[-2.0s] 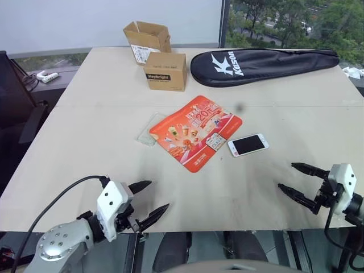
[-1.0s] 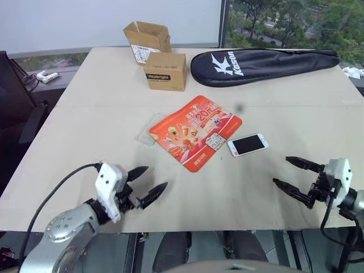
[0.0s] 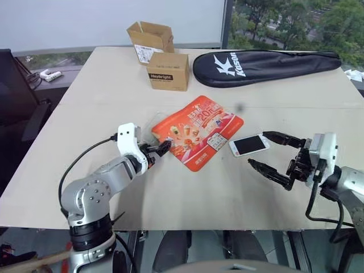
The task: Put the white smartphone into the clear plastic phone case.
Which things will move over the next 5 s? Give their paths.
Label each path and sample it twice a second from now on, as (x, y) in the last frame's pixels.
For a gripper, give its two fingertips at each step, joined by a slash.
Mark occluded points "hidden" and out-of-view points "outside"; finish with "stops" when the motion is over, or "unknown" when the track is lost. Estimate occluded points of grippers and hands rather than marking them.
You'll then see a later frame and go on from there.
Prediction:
orange printed mouse pad: (198, 133) (202, 133) (202, 133) (204, 133) (205, 132) (205, 125) (180, 84) (118, 44) (72, 61) (83, 78) (73, 91)
clear plastic phone case: (155, 127) (160, 126) (161, 125) (163, 125) (165, 124) (164, 123) (161, 122) stops
white smartphone: (249, 145) (253, 146) (254, 147) (255, 147) (257, 147) (256, 147) stops
left gripper: (150, 145)/(171, 142) (154, 138)/(174, 134) (157, 139)/(178, 135) (162, 138)/(184, 135) (173, 134)/(189, 130) (189, 119)/(197, 118) (179, 63)/(182, 61) (122, 16)/(126, 15) (68, 35)/(71, 34) (69, 49)/(78, 48) (62, 57)/(95, 55)
right gripper: (262, 133)/(248, 160) (263, 135)/(249, 160) (263, 134)/(249, 160) (264, 134)/(249, 159) (264, 133)/(249, 158) (265, 129)/(249, 155) (264, 123)/(249, 149) (264, 115)/(247, 139) (265, 104)/(246, 125) stops

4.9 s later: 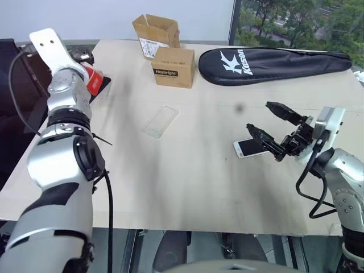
orange printed mouse pad: (72, 91) (79, 93) (79, 94) (80, 93) (79, 94) (80, 97) (79, 97) (81, 96) stops
clear plastic phone case: (161, 121) (158, 122) (156, 123) (157, 123) (156, 124) (155, 125) (154, 126) (158, 127) (176, 127) (183, 136) (191, 146)
left gripper: (57, 56)/(90, 55) (82, 61)/(114, 57) (115, 86)/(143, 86) (140, 109)/(164, 118) (152, 125)/(177, 134) (159, 127)/(163, 129) (159, 129)/(162, 130) (163, 130)/(166, 132) (175, 126)/(179, 131) (171, 125)/(177, 138) (167, 125)/(176, 144)
right gripper: (266, 104)/(247, 125) (266, 104)/(247, 125) (268, 105)/(249, 125) (268, 112)/(251, 134) (263, 129)/(250, 153) (261, 134)/(249, 158) (261, 133)/(249, 156) (261, 133)/(249, 156) (259, 132)/(248, 156) (257, 132)/(246, 156) (254, 131)/(243, 156)

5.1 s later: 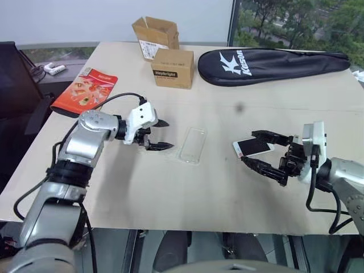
orange printed mouse pad: (84, 92) (83, 92) (87, 91) (93, 90) (90, 91) (89, 91) (88, 92) (88, 92) (86, 93) (77, 96) (79, 95)
clear plastic phone case: (193, 146) (192, 145) (197, 145) (207, 144) (213, 143) (213, 145) (211, 150) (209, 154) (209, 161) stops
left gripper: (169, 125)/(174, 146) (181, 133)/(175, 154) (189, 134)/(183, 156) (203, 132)/(200, 154) (213, 137)/(210, 158) (217, 143)/(214, 160) (219, 151)/(218, 161) (222, 159)/(222, 162) (223, 152)/(226, 175) (199, 132)/(206, 156) (183, 138)/(192, 163)
right gripper: (251, 133)/(241, 158) (246, 142)/(236, 167) (247, 141)/(236, 167) (247, 140)/(236, 166) (246, 139)/(235, 165) (250, 141)/(239, 167) (257, 144)/(246, 170) (264, 147)/(254, 173) (269, 145)/(260, 171) (270, 129)/(264, 148) (256, 131)/(256, 148)

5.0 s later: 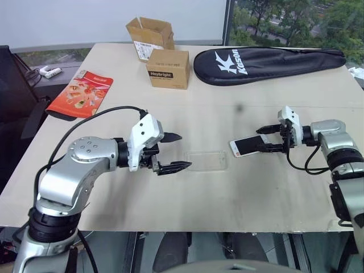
white smartphone: (250, 145) (251, 147) (252, 148) (244, 145) (232, 147) (217, 159) (213, 160) stops
left gripper: (183, 138)/(192, 163) (183, 136)/(193, 162) (184, 134)/(193, 161) (180, 131)/(190, 156) (182, 134)/(189, 152) (188, 147)/(188, 150) (202, 159)/(201, 161) (200, 162)/(199, 164) (197, 164)/(197, 167) (197, 165)/(196, 168) (200, 163)/(199, 165)
right gripper: (256, 131)/(256, 148) (259, 137)/(259, 154) (263, 142)/(263, 160) (255, 139)/(255, 157) (243, 139)/(245, 158) (226, 148)/(231, 168) (224, 150)/(227, 169) (224, 151)/(227, 170) (224, 151)/(227, 171) (221, 151)/(224, 171) (226, 144)/(228, 161)

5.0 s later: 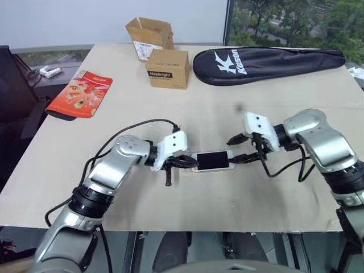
clear plastic phone case: (205, 162) (206, 162) (216, 161) (229, 159) stops
white smartphone: (213, 160) (214, 160) (222, 160) (232, 159) (235, 159) (232, 157) stops
left gripper: (200, 163)/(199, 165) (175, 162)/(175, 164) (191, 157)/(191, 160) (207, 154)/(206, 157) (208, 157)/(208, 159) (209, 158)/(208, 160) (210, 158)/(210, 160) (212, 158)/(211, 160) (219, 160)/(218, 162) stops
right gripper: (226, 144)/(228, 161) (246, 151)/(246, 153) (240, 154)/(240, 156) (233, 157)/(233, 160) (245, 148)/(245, 151) (249, 151)/(250, 154) (252, 153)/(252, 156) (259, 151)/(259, 154) (250, 149)/(249, 151) (248, 149)/(248, 152) (247, 153)/(247, 155)

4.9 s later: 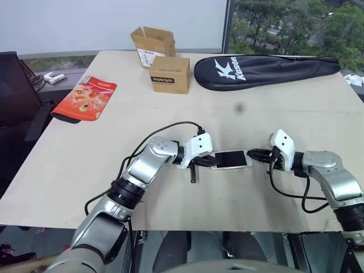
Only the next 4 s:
left gripper: (220, 162)/(219, 164) (220, 162)/(220, 164) (220, 162)/(220, 164) (220, 162)/(220, 164) (220, 162)/(220, 164) (220, 162)/(220, 164) (195, 159)/(198, 167) (169, 156)/(177, 169) (154, 155)/(164, 170)
right gripper: (247, 152)/(247, 154) (247, 156)/(247, 158) (247, 162)/(247, 164) (246, 164)/(246, 166) (245, 165)/(245, 167) (245, 165)/(245, 168) (263, 162)/(260, 169) (282, 158)/(276, 170) (293, 156)/(285, 171)

